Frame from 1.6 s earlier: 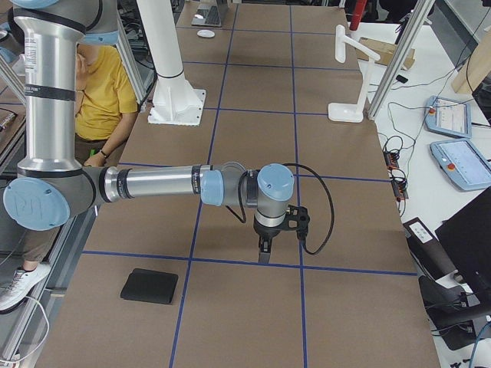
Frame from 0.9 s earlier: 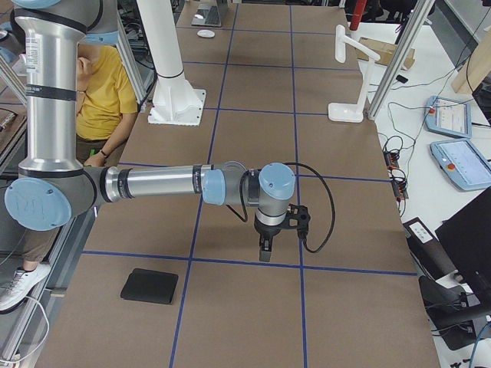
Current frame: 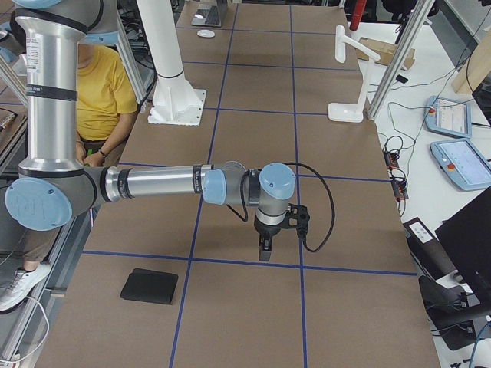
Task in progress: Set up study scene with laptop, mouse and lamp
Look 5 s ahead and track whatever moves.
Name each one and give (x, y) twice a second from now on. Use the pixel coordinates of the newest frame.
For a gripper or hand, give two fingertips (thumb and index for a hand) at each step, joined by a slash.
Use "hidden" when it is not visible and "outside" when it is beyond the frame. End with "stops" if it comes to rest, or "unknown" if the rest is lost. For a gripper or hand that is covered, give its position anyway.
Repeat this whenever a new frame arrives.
green-handled reacher tool: (91, 210) (85, 214) (80, 217) (58, 219) (23, 220) (24, 223) (28, 227) (26, 228) (23, 229) (21, 228) (23, 224)
hand on the right: (84, 160)/(84, 167) (83, 158)/(84, 166) (82, 155)/(83, 165) (79, 152)/(80, 162) (76, 149)/(74, 159) (78, 153)/(77, 162) (81, 158)/(80, 166) stops

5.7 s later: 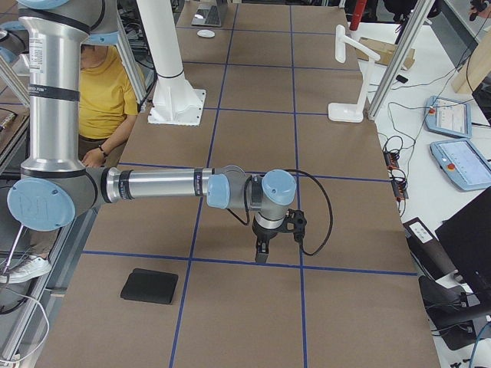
gray laptop: (213, 11) (213, 11) (213, 11) (213, 11) (213, 11) (213, 11) (220, 9) (229, 8) (244, 8) (258, 7) (272, 10)
green-handled reacher tool: (25, 218) (20, 216) (16, 215) (13, 215) (17, 215) (20, 216) (16, 216) (20, 213) (45, 205) (71, 197) (90, 191)

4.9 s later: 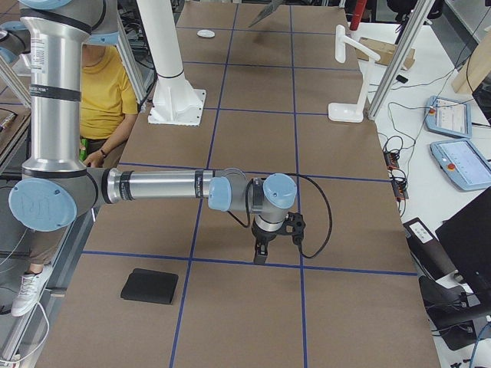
gray laptop: (269, 7) (280, 19) (291, 32) (289, 54) (288, 72) (291, 86) (293, 99) (296, 103) (299, 105) stops
hand on the left: (83, 141)/(80, 149) (83, 140)/(80, 148) (83, 138)/(81, 147) (83, 143)/(82, 151) (84, 147)/(82, 155) (85, 150)/(83, 157) stops
robot's left gripper: outside outside outside (304, 14)/(305, 14) (301, 37)/(302, 37) (304, 54)/(305, 53) (309, 66)/(309, 66) (312, 74)/(313, 74) (314, 75)/(315, 74) (312, 76)/(313, 76) (306, 77)/(317, 74)

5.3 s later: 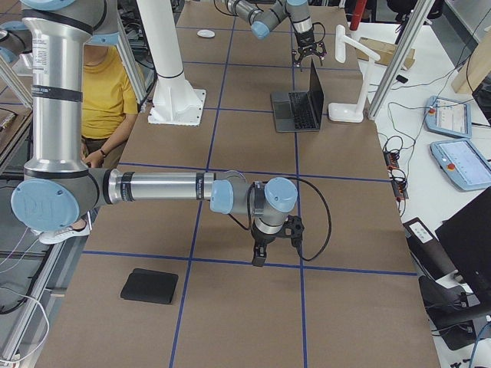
green-handled reacher tool: (89, 197) (88, 197) (87, 198) (87, 198) (87, 198) (87, 198) (84, 202) (82, 207) (79, 212) (76, 217) (73, 221)
robot's left gripper: (302, 72)/(320, 67) (287, 55)/(303, 52) (278, 40)/(286, 44) (280, 21)/(280, 30) outside/(279, 4) outside outside outside outside stops
robot's right gripper: (257, 237)/(255, 262) (257, 237)/(256, 262) (258, 235)/(257, 260) (264, 230)/(265, 254) (278, 216)/(282, 239) (272, 206)/(276, 229) (233, 229)/(234, 254) (206, 268)/(194, 296) (195, 282)/(177, 308) (192, 289)/(167, 310) (177, 300)/(150, 316)

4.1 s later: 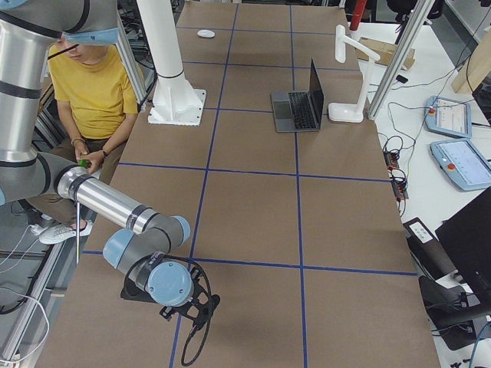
green-handled reacher tool: (79, 212) (76, 217) (72, 222) (70, 226) (70, 226) (68, 227) (66, 228) (63, 229) (61, 231) stops
hand on the right: (81, 157)/(87, 173) (80, 156)/(85, 171) (79, 155)/(83, 170) (78, 154)/(81, 169) (78, 153)/(81, 169) (78, 153)/(80, 169) (78, 152)/(79, 169) stops
robot's right gripper: (195, 282)/(176, 308) (190, 289)/(165, 310) (176, 301)/(149, 316) (174, 304)/(144, 311) (176, 299)/(147, 302) (173, 299)/(146, 299) (173, 305)/(147, 306) (175, 302)/(151, 302) (175, 300)/(151, 301) (173, 300)/(150, 301) (170, 300)/(150, 301)

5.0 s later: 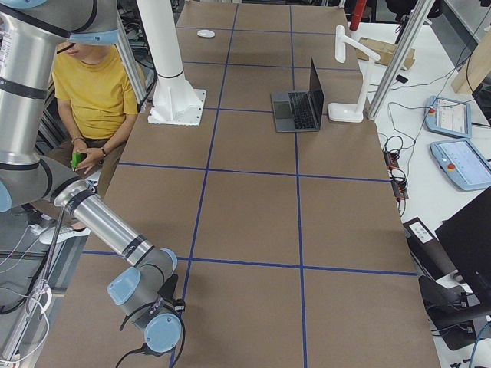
black mouse pad: (150, 286) (149, 286) (149, 287) (150, 286) (154, 284) (170, 278) (205, 265) (240, 252) (269, 218) (296, 176) (295, 151)
green-handled reacher tool: (58, 230) (58, 231) (57, 232) (57, 232) (57, 232) (54, 232) (46, 232) (39, 231) (28, 226) (15, 218) (12, 218)
hand on the left: (82, 150)/(74, 157) (82, 151)/(74, 158) (82, 151)/(74, 158) (82, 152)/(74, 159) (82, 152)/(74, 159) (81, 152)/(73, 158) (79, 152)/(70, 158) (76, 152)/(67, 157) (70, 152)/(60, 156) (63, 153)/(52, 155) (62, 154)/(51, 155)
robot's right gripper: (170, 300)/(150, 301) (167, 300)/(149, 302) (165, 300)/(150, 302) (162, 300)/(154, 302) (163, 298)/(163, 298) (175, 291)/(175, 291) (201, 272)/(201, 272) (240, 244)/(240, 244) (282, 204)/(282, 204) (303, 159)/(303, 159) (299, 134)/(299, 134)

